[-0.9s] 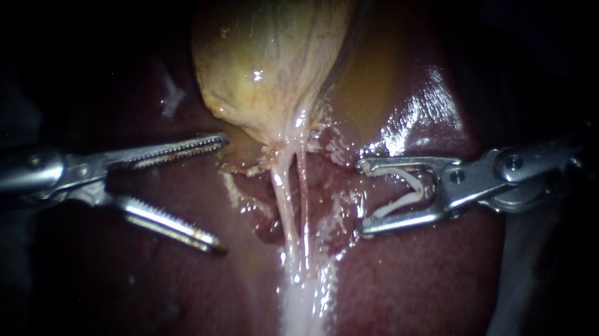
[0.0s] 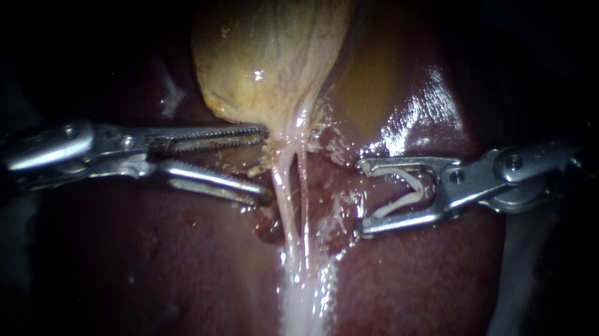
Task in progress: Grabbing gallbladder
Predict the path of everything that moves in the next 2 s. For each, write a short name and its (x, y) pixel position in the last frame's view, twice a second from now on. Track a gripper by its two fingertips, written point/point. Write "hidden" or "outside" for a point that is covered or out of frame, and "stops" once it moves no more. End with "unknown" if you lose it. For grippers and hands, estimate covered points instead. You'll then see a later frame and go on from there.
left gripper: (267, 133)/(271, 197) (279, 125)/(283, 167) (280, 131)/(281, 143) (262, 149)/(263, 161) (248, 133)/(248, 145)

